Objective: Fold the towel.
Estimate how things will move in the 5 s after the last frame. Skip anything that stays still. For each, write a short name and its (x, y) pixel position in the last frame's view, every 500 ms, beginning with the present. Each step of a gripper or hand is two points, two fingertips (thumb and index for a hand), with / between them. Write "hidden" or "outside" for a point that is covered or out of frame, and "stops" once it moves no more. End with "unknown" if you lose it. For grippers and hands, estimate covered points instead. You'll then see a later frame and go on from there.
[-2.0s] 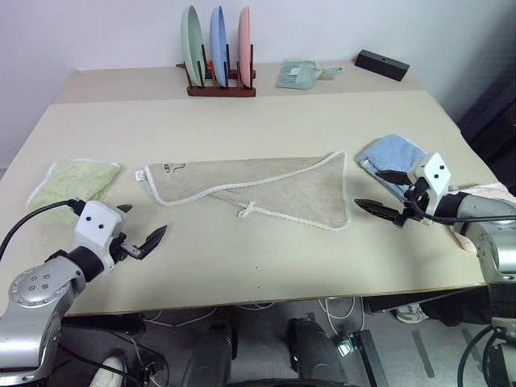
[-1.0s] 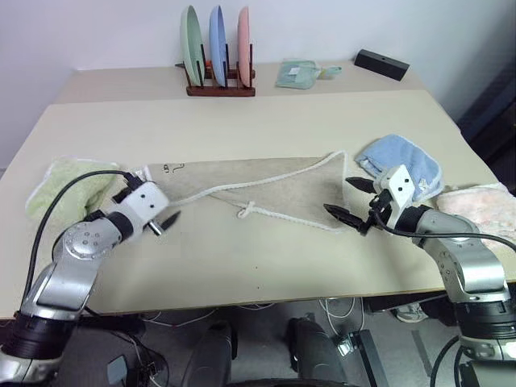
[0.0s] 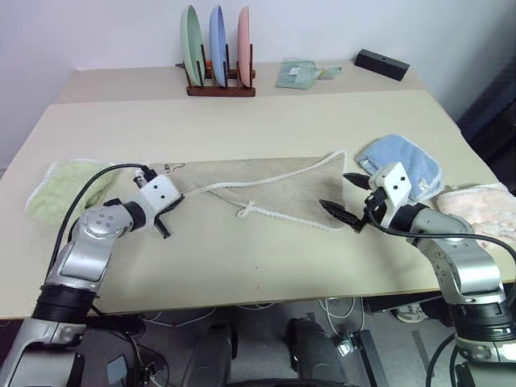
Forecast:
beige towel: (260, 187) (260, 187) (260, 187) (256, 189) (249, 195) (244, 200) (244, 198) (240, 60) (251, 154) (246, 219) (245, 215)
left gripper: (181, 193)/(185, 196) (150, 192)/(177, 210) (167, 177)/(193, 192) (181, 199)/(184, 202) (172, 219)/(176, 223) (164, 229)/(169, 233) (160, 223)/(164, 227) (110, 10)/(115, 14) (136, 182)/(141, 187) (140, 246)/(147, 252) (152, 219)/(158, 223)
right gripper: (343, 174)/(318, 200) (339, 166)/(318, 194) (339, 167)/(318, 195) (343, 167)/(323, 197) (341, 158)/(326, 191) (329, 149)/(325, 182) (329, 157)/(331, 162) (373, 4)/(373, 10) (359, 150)/(359, 155) (380, 211)/(379, 219) (339, 180)/(339, 185)

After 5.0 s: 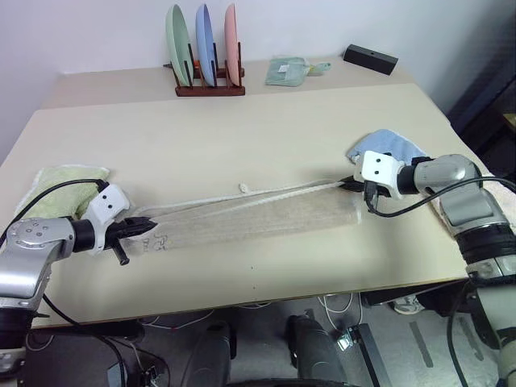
beige towel: (245, 215) (245, 215) (246, 214) (247, 213) (247, 213) (247, 213) (280, 210) (280, 211) (277, 213) stops
left gripper: (152, 219)/(158, 223) (155, 214)/(167, 230) (171, 207)/(184, 225) (187, 200)/(201, 220) (235, 213)/(247, 237) (245, 213)/(257, 238) (246, 211)/(258, 234) (248, 209)/(261, 233) (245, 210)/(258, 233) (241, 212)/(255, 232) (224, 226)/(242, 241)
right gripper: (339, 180)/(339, 185) (338, 170)/(335, 188) (351, 184)/(340, 201) (364, 198)/(346, 214) (344, 216)/(338, 214) (346, 212)/(344, 208) (371, 190)/(370, 186) (344, 195)/(342, 193) (329, 200)/(327, 200) (315, 206)/(312, 208) (310, 203)/(306, 209)
human hand: outside outside outside (476, 110)/(469, 114) (473, 110)/(466, 113) (468, 109)/(461, 113) (464, 107)/(457, 111) (467, 108)/(461, 112) stops

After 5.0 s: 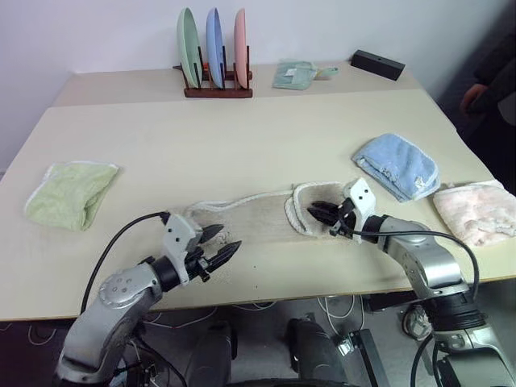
beige towel: (274, 215) (274, 215) (274, 215) (260, 213) (246, 211) (244, 216) (246, 219) (246, 219) (246, 219) (246, 219) (239, 221)
left gripper: (224, 226)/(242, 241) (218, 245)/(227, 243) (207, 227)/(211, 227) (228, 222)/(231, 223) (248, 216)/(252, 219) (241, 213)/(244, 216) (209, 193)/(213, 197) (228, 207)/(231, 210) (212, 207)/(215, 210) (179, 201)/(182, 204) (197, 219)/(200, 222)
right gripper: (310, 203)/(306, 209) (309, 173)/(295, 209) (299, 215)/(291, 254) (302, 213)/(293, 251) (305, 212)/(295, 248) (313, 207)/(303, 238) (323, 199)/(315, 223) (275, 211)/(272, 219) (274, 208)/(265, 216) (289, 195)/(268, 211) (253, 222)/(249, 219)

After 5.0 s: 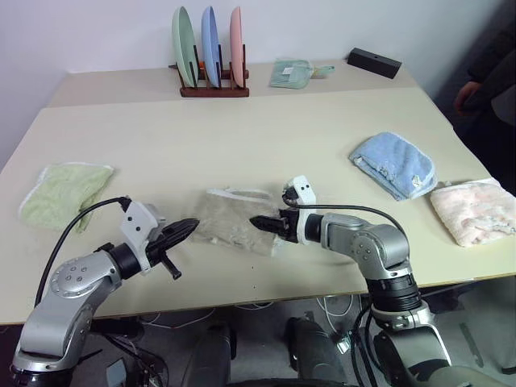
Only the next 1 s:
beige towel: (239, 221) (281, 171) (381, 155)
left gripper: (197, 219)/(200, 222) (205, 213)/(208, 216) (222, 203)/(225, 205)
right gripper: (253, 222)/(249, 219) (301, 167)/(298, 163) (399, 165)/(396, 161)

